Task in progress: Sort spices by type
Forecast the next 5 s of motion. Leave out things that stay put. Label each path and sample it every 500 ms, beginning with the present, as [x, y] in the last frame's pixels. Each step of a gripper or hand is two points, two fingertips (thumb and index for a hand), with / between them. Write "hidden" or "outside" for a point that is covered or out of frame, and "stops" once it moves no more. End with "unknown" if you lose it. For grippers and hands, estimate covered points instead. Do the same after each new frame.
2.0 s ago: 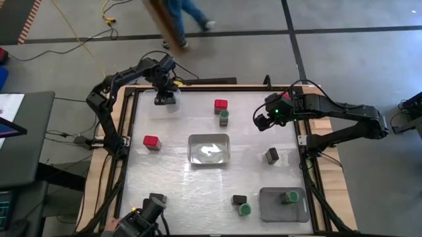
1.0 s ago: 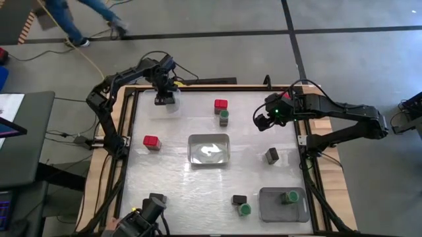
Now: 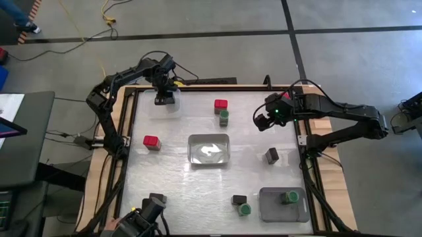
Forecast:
hand on the left: [121, 220]/[113, 219] [121, 220]/[113, 219] [121, 219]/[113, 218] [121, 219]/[113, 218] [121, 219]/[112, 218] [120, 219]/[110, 218] [113, 224]/[105, 221] [105, 228]/[100, 224] outside outside outside
robot's left gripper: [166, 93]/[166, 99] [166, 94]/[166, 99] [165, 93]/[164, 98] [165, 93]/[165, 99] [165, 93]/[165, 99] [165, 92]/[164, 100] [163, 91]/[163, 99] [160, 84]/[161, 92] [159, 89]/[162, 98] [161, 98]/[163, 106] [154, 100]/[159, 108]
robot's right gripper: [255, 121]/[267, 115] [255, 121]/[267, 115] [255, 121]/[267, 115] [255, 121]/[267, 115] [255, 121]/[267, 115] [255, 121]/[267, 115] [255, 121]/[267, 115] [254, 119]/[266, 113] [239, 111]/[251, 104] [220, 96]/[228, 86] [217, 100]/[221, 88]

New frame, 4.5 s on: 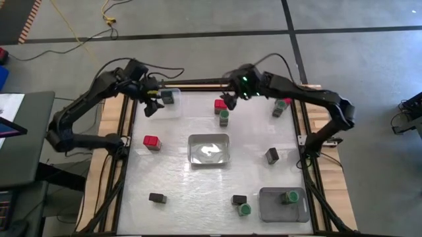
red-lidded spice tin: [221, 107] [221, 107] [221, 107] [221, 107] [220, 106] [220, 107] [219, 108] [219, 108] [219, 107] [219, 103] [216, 97]
hand on the right: outside outside [235, 236]/[245, 225] [233, 236]/[242, 225] [233, 236]/[241, 230] [232, 236]/[241, 229] [230, 235]/[239, 224] [228, 236]/[236, 226] [229, 235]/[238, 223] [230, 236]/[239, 226] outside
robot's left gripper: [161, 98]/[163, 106] [154, 100]/[159, 108] [155, 106]/[159, 114] stops
robot's right gripper: [220, 96]/[228, 86] [217, 100]/[221, 88] [223, 108]/[225, 98] [222, 110]/[224, 100] [221, 106]/[222, 102] [221, 106]/[222, 102] [218, 104]/[220, 95] [216, 107]/[218, 97] [218, 110]/[220, 100] [220, 109]/[220, 101] [216, 100]/[219, 92]

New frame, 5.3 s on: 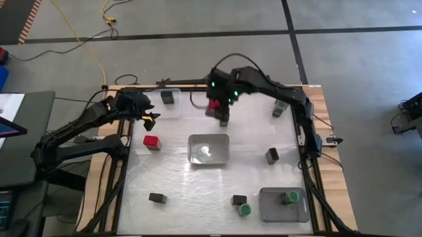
red-lidded spice tin: [214, 108] [214, 130] [215, 143] stops
robot's left gripper: [154, 106]/[159, 114] [158, 119]/[162, 127] [160, 128]/[163, 137] stops
robot's right gripper: [217, 112]/[219, 103] [218, 143]/[219, 133] [218, 145]/[219, 136] [217, 145]/[217, 136] [217, 146]/[217, 136] [216, 146]/[216, 136] [216, 145]/[216, 136] [216, 146]/[217, 136] [218, 146]/[218, 136] stops

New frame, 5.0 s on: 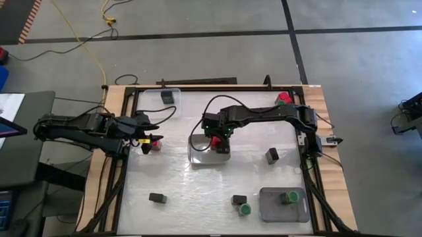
green-capped spice jar: [224, 118] [224, 118] [224, 118] [224, 118] [224, 118] [224, 118] [224, 118] [224, 118] [225, 118] [233, 118] [250, 135]
robot's left gripper: [160, 127]/[163, 136] [160, 127]/[163, 136] [160, 127]/[163, 136] [160, 124]/[162, 135] [155, 121]/[157, 132] [155, 123]/[157, 133] [155, 123]/[158, 133] [156, 123]/[159, 133] [156, 123]/[159, 133] [156, 123]/[159, 133] [176, 136]/[177, 147]
robot's right gripper: [218, 145]/[219, 133] [223, 133]/[227, 121] [242, 129]/[247, 117] [240, 128]/[250, 114] [237, 131]/[248, 119] [237, 115]/[243, 102] [222, 114]/[224, 101] [223, 121]/[224, 108] [224, 121]/[225, 113] [229, 115]/[232, 107] [251, 136]/[254, 127]

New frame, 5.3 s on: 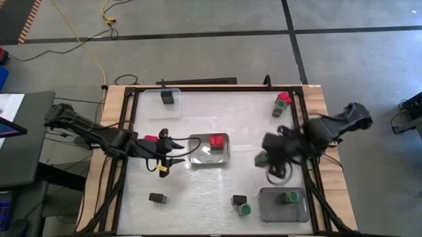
green-capped spice jar: [263, 159] [269, 175] [275, 191] [277, 197] stops
robot's right gripper: [266, 162]/[269, 152] [283, 193]/[284, 182] [276, 204]/[277, 193] [277, 202]/[279, 191] [278, 202]/[279, 191] [278, 201]/[280, 190] [276, 200]/[279, 189] [277, 200]/[278, 189] [277, 201]/[278, 189] [277, 202]/[278, 188] [280, 199]/[281, 185]

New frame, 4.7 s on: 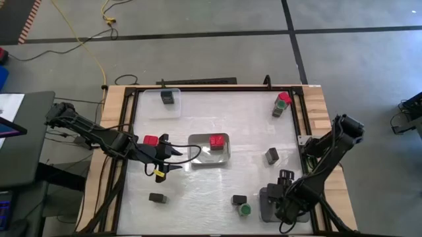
robot's left gripper: [183, 155]/[182, 166] [183, 155]/[182, 166] [183, 156]/[183, 166] [181, 156]/[181, 167] [168, 171]/[167, 183] [157, 190]/[155, 202] stops
robot's right gripper: [277, 202]/[278, 189] [280, 196]/[281, 181] [262, 187]/[268, 174] [243, 168]/[251, 156] [226, 165]/[235, 155] stops

